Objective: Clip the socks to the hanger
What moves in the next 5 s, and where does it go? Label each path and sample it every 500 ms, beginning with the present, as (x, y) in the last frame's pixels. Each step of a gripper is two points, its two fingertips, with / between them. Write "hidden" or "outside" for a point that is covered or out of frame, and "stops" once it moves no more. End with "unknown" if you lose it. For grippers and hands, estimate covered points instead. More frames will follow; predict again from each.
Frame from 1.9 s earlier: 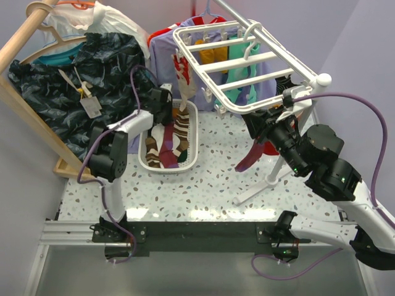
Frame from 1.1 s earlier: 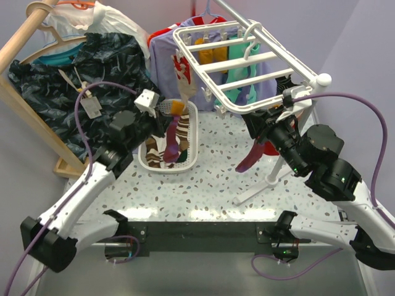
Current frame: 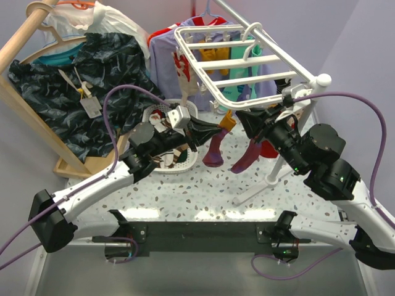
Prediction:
maroon and purple sock with orange cuff: (217, 142) (219, 141) (223, 143) (225, 146) (234, 148) (234, 148) (239, 148) (237, 148) (236, 148) (239, 149) (241, 151)
robot's left gripper: (221, 127)/(221, 128) (226, 125)/(226, 126) (230, 126)/(231, 127) (233, 124)/(233, 125) (228, 115)/(234, 129) (214, 101)/(226, 117) (210, 108)/(224, 124) (210, 101)/(224, 119) (216, 102)/(224, 111) (221, 108)/(224, 112) (232, 112)/(235, 116)
robot's right gripper: (239, 110)/(243, 108) (238, 110)/(242, 108) (237, 111)/(241, 109) (234, 113)/(244, 108) (241, 113)/(257, 107) (250, 111)/(267, 106) (252, 110)/(270, 106) (251, 111)/(269, 107) (251, 112)/(268, 108) (255, 113)/(273, 109) (262, 125)/(277, 114)

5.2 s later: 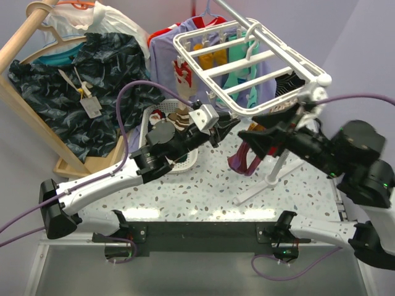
maroon and purple sock with orange cuff: (241, 152) (251, 149) (246, 150) (248, 146) (249, 144) (245, 148) (245, 146) stops
white plastic clip hanger: (248, 66) (249, 64) (248, 65) (249, 64) (251, 64) (251, 64) (252, 63) (254, 62) stops
robot's left gripper: (237, 115)/(239, 118) (234, 118)/(237, 121) (234, 119)/(237, 123) (235, 120)/(237, 124) (234, 118)/(237, 122) (234, 118)/(237, 121) (234, 119)/(237, 122) (235, 117)/(238, 120) (235, 120)/(238, 124) (219, 127)/(235, 144) (160, 128)/(178, 131)
robot's right gripper: (237, 131)/(250, 117) (217, 131)/(231, 118) (231, 125)/(247, 117) (234, 117)/(251, 111) (233, 115)/(249, 109) (231, 119)/(244, 113) (228, 116)/(242, 111) (225, 112)/(237, 108) (235, 112)/(237, 111) (237, 110)/(239, 109) (237, 110)/(239, 109)

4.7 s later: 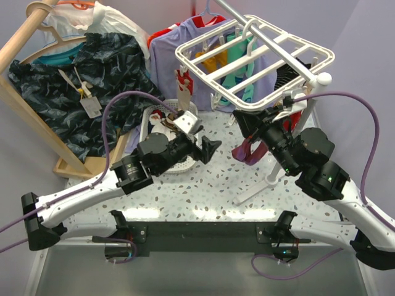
brown sock with white stripes: (180, 131) (180, 131) (180, 131) (180, 131) (178, 131) (181, 137) (181, 137) (181, 137) (181, 137) (180, 136) (170, 121)
robot's left gripper: (203, 126)/(220, 140) (159, 131)/(173, 132) (172, 113)/(181, 114) (179, 117)/(185, 117) (176, 119)/(177, 119) (167, 127)/(172, 128) (164, 135)/(172, 134) (163, 119)/(175, 117) (163, 119)/(173, 116) (167, 117)/(168, 117) (160, 89)/(160, 89)

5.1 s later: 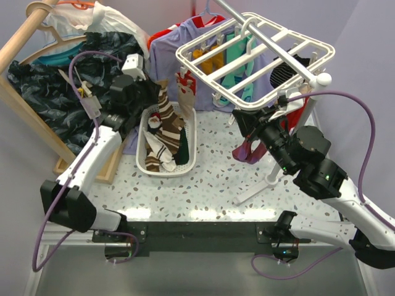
maroon and purple sock with orange cuff: (243, 145) (246, 147) (244, 145) (242, 147) (240, 148) (241, 148) (245, 147) (256, 147) (267, 146) (262, 147) (265, 144)
brown sock with white stripes: (169, 119) (167, 116) (196, 146) (208, 145) (215, 142) (215, 142) (221, 141) (236, 137) (245, 140) (235, 136) (242, 141)
robot's left gripper: (159, 86)/(159, 86) (166, 90)/(167, 90) (199, 120)/(199, 121) (216, 125)/(216, 126) (220, 118)/(220, 119) (222, 116)/(222, 116) (222, 110)/(223, 116) (199, 101)/(210, 118) (208, 102)/(222, 118) (214, 96)/(229, 110) (220, 97)/(231, 107)
robot's right gripper: (236, 109)/(239, 109) (237, 109)/(239, 108) (237, 109)/(239, 108) (232, 111)/(234, 110) (230, 112)/(232, 111) (229, 112)/(232, 110) (227, 118)/(243, 109) (248, 112)/(269, 108) (250, 111)/(272, 108) stops

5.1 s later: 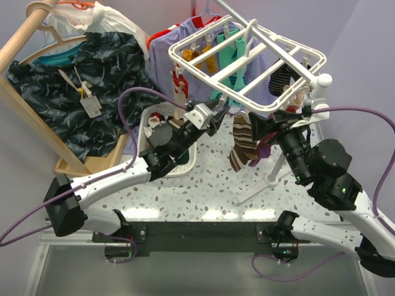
maroon and purple sock with orange cuff: (265, 144) (261, 148) (256, 152) (268, 142) (261, 154) (264, 148) (263, 149) (262, 148) hidden (264, 152) hidden
brown sock with white stripes: (243, 142) (232, 141) (239, 147) (250, 143) (243, 152) (246, 144) (245, 146) (249, 146) (253, 149) (250, 147) (261, 145)
white plastic clip hanger: (249, 62) (250, 63) (246, 62) (237, 61) (242, 63) (239, 61) (237, 60) (237, 60) (239, 61) (242, 61) (244, 61)
robot's left gripper: (222, 99)/(229, 106) (225, 105)/(229, 108) (222, 104)/(226, 107) (227, 112)/(230, 115) (229, 113)/(232, 116) (231, 115)/(234, 118) (232, 116)/(235, 119) (232, 117)/(235, 120) (232, 117)/(235, 120) (223, 129)/(232, 142) (180, 136)/(199, 146)
robot's right gripper: (251, 112)/(273, 108) (236, 123)/(255, 111) (213, 128)/(229, 114) (236, 116)/(255, 109) (232, 117)/(247, 111) (228, 113)/(244, 110) (227, 109)/(241, 107) (229, 106)/(238, 105) (234, 106)/(237, 105) (241, 102)/(244, 102) (238, 103)/(241, 103)

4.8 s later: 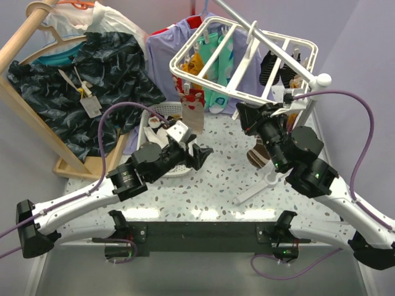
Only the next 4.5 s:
brown sock with white stripes: (261, 145) (260, 146) (258, 148) (252, 149) stops
robot's left gripper: (196, 135)/(211, 148) (166, 136)/(187, 141) (158, 135)/(175, 134) (172, 121)/(185, 122) (175, 129)/(180, 130) (173, 125)/(176, 126) (171, 127)/(178, 128) (173, 126)/(173, 126) (167, 123)/(169, 123) (166, 135)/(169, 135)

